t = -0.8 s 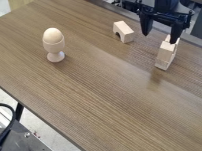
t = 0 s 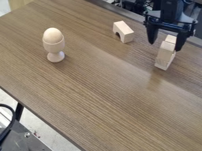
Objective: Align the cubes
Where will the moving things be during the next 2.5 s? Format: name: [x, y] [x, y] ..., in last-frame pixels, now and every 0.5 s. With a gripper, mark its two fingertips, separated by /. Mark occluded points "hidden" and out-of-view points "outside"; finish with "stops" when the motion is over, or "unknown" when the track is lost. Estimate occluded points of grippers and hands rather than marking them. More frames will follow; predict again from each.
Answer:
black robot gripper: [151, 44]/[177, 51] [154, 48]/[178, 55] [155, 50]/[178, 56] [156, 50]/[179, 57] [157, 51]/[177, 57] [154, 53]/[176, 60]

